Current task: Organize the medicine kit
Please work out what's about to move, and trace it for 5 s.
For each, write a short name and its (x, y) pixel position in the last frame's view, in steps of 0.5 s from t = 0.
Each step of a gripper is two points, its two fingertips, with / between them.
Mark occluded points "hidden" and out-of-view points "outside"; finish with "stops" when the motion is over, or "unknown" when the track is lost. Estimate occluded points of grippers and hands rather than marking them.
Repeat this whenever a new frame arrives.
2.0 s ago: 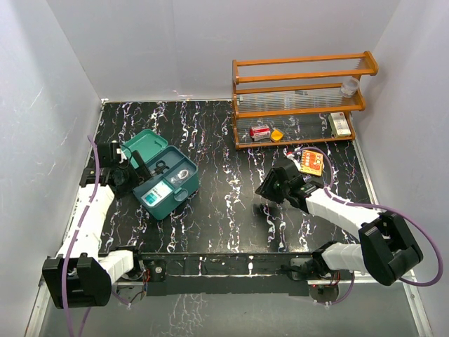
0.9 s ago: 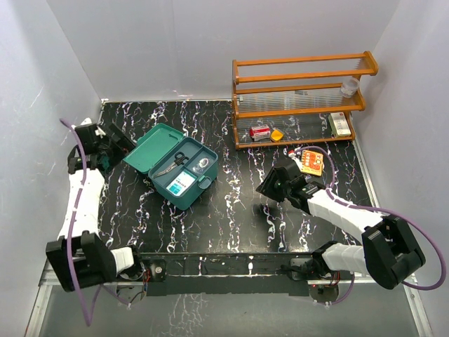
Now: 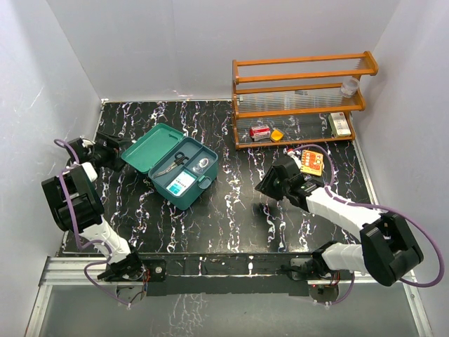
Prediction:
teal medicine kit box: (172, 166) (170, 161) (170, 157) (175, 155) (180, 163) (183, 170) stops
robot's left gripper: (130, 156)/(131, 139) (130, 143)/(130, 130) (130, 136)/(132, 124) (146, 138)/(152, 128) (149, 144)/(160, 136) (138, 142)/(155, 134) (148, 159)/(162, 149) (153, 173)/(167, 162) (156, 172)/(167, 163) stops
robot's right gripper: (257, 187)/(261, 190) (257, 188)/(261, 190) (256, 188)/(260, 190) (254, 187)/(258, 189) (252, 187)/(256, 190) (247, 183)/(253, 187) (214, 171)/(226, 177) (200, 170)/(214, 178) (197, 170)/(208, 180) (200, 171)/(208, 180) (201, 172)/(207, 178)

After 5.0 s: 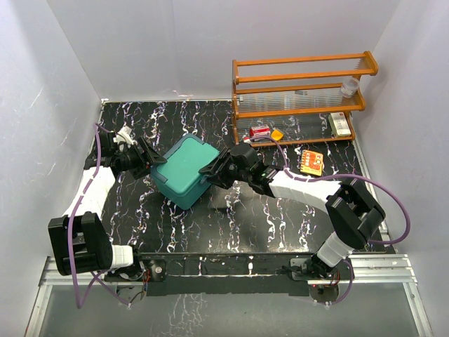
robot's right gripper: (201, 172)/(206, 178) (201, 172)/(206, 177) (205, 176)/(205, 176) (204, 174)/(205, 175) (206, 169)/(211, 173) (204, 177)/(209, 180) (212, 184)/(213, 185) (205, 185)/(205, 185) (206, 183)/(206, 183) (204, 176)/(205, 176) (195, 169)/(197, 169)

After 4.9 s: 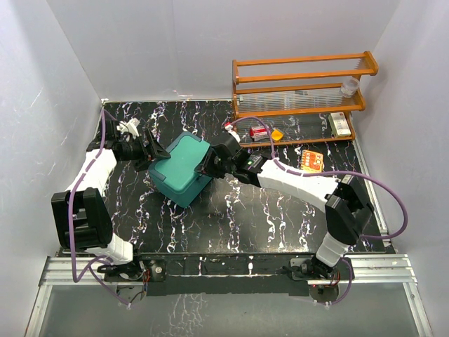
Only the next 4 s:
teal medicine kit box: (182, 169) (187, 169) (192, 171) stops
robot's left gripper: (159, 164)/(171, 156) (163, 167)/(173, 159) (172, 176)/(180, 168) (171, 176)/(180, 168) (171, 176)/(180, 169) (171, 176)/(180, 169) (166, 174)/(179, 165) (141, 154)/(161, 145) (113, 158)/(139, 154)
robot's right gripper: (196, 169)/(197, 170) (202, 166)/(215, 172) (207, 172)/(222, 178) (210, 165)/(218, 167) (208, 163)/(218, 166) (205, 163)/(217, 167) (205, 160)/(218, 165) (250, 144)/(270, 150) (293, 153)/(320, 157)

